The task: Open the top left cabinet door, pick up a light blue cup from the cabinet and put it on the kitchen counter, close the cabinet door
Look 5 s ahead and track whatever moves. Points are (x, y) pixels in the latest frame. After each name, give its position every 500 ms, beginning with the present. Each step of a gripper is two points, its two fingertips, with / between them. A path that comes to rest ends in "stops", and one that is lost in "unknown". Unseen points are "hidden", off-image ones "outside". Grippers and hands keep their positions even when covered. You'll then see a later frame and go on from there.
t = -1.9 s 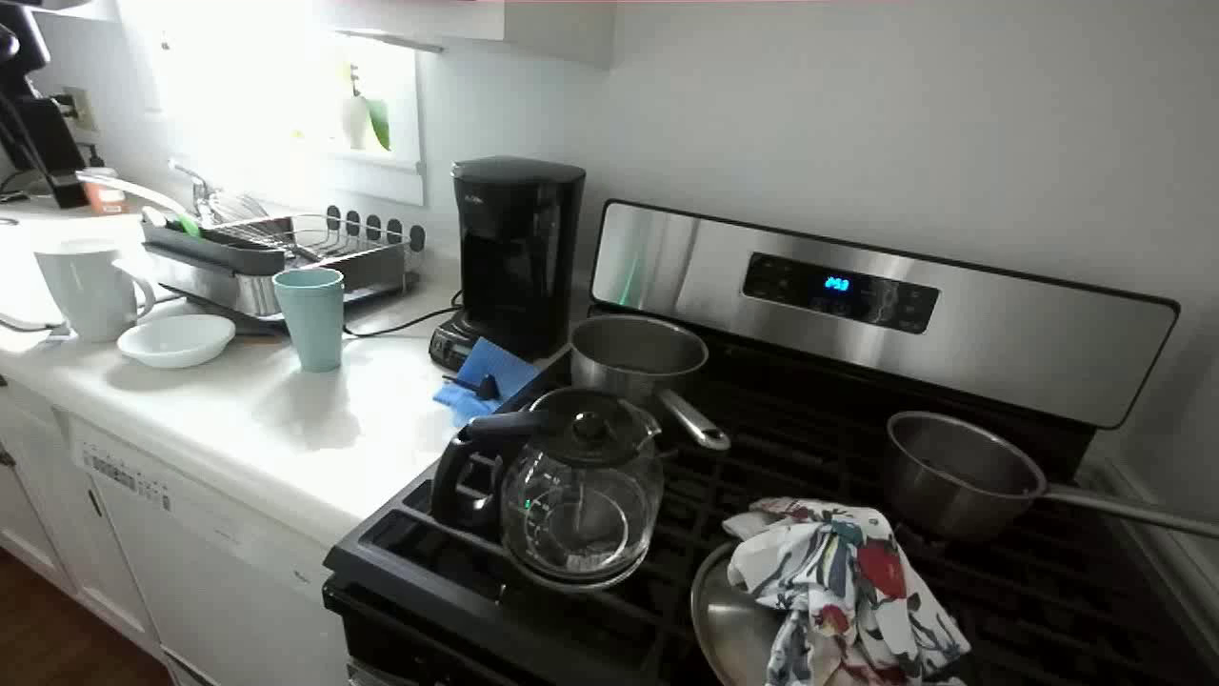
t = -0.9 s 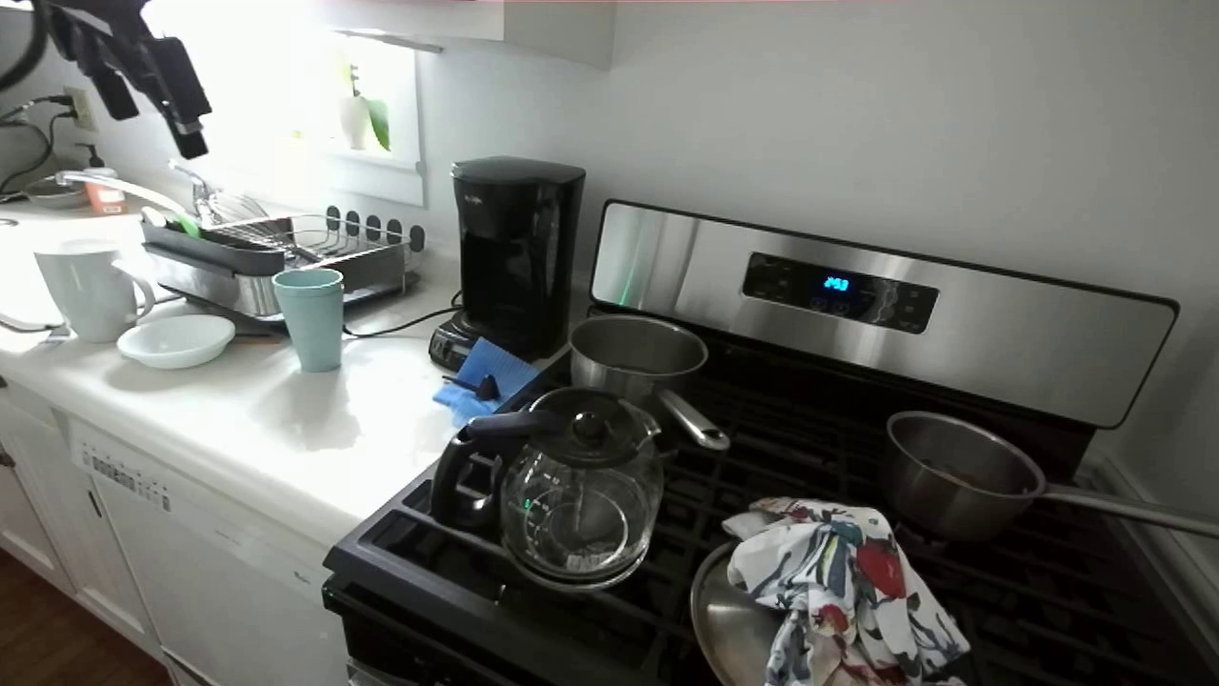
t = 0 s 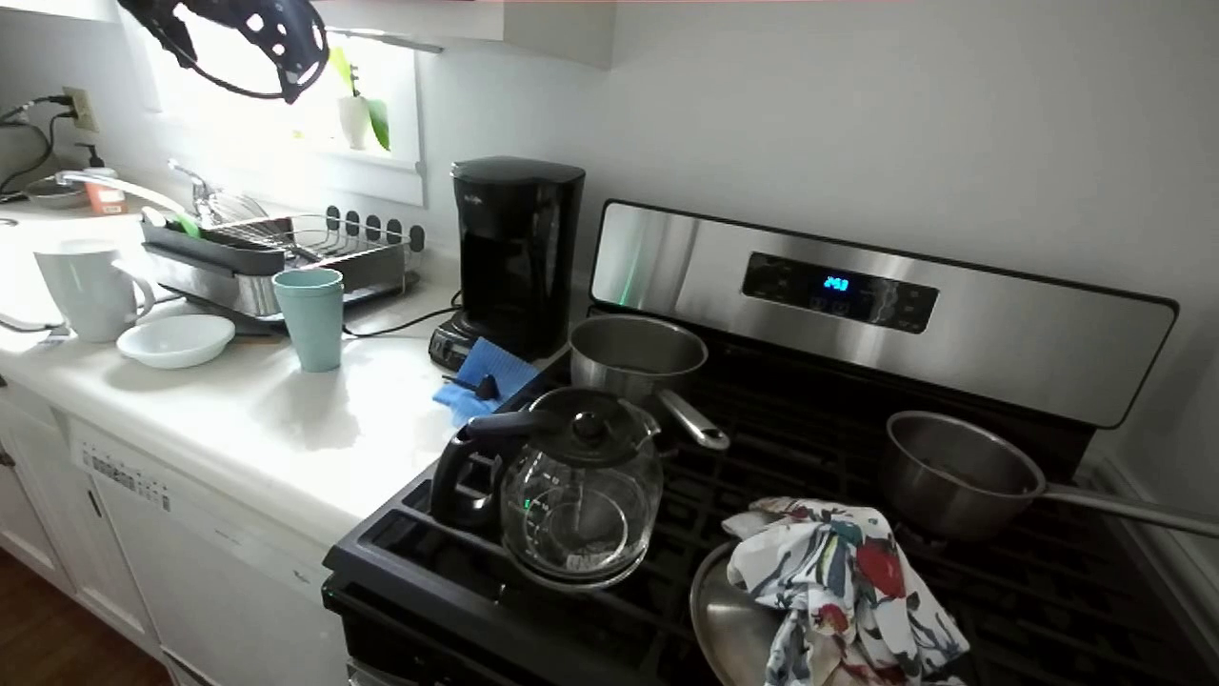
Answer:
gripper: (291, 99)/(195, 65) (324, 59)/(221, 18) (351, 14)/outside outside outside outside outside outside outside outside outside

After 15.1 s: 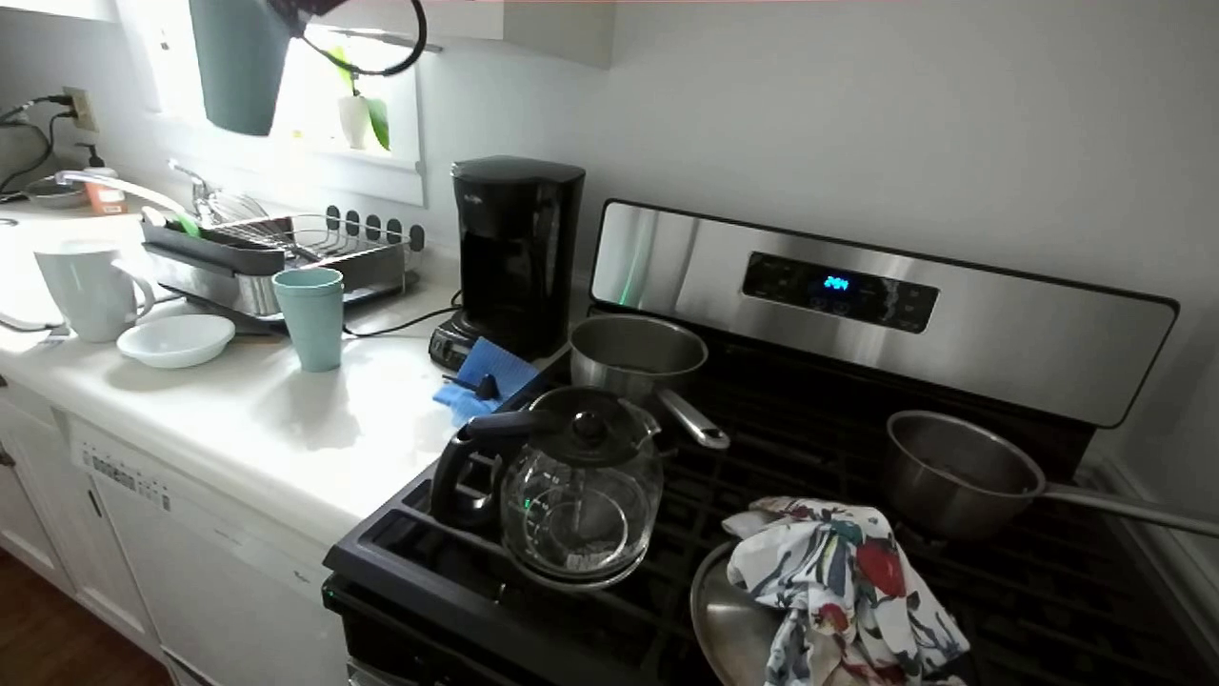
light blue cup: (240, 63) (270, 204) (298, 266) (325, 323) (342, 369) (338, 380) stops
gripper: (297, 33)/(290, 29) (322, 184)/(315, 181) (353, 287)/(348, 285) (375, 340)/(370, 338) (386, 354)/(382, 351) (382, 367)/(376, 363) (410, 346)/(374, 328) (402, 279)/(336, 255) (330, 156)/(251, 132) (304, 125)/(222, 101) (303, 126)/(221, 102)

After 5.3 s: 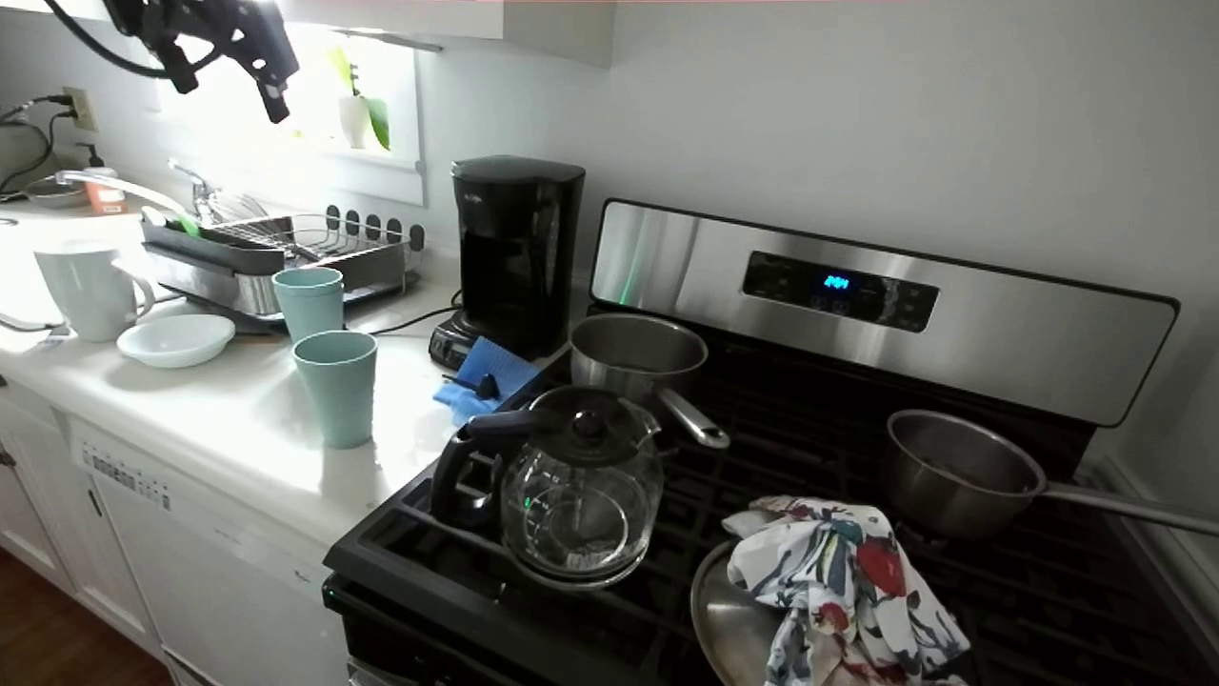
gripper: (279, 120)/(194, 91) (141, 24)/outside outside outside outside outside outside outside outside outside outside

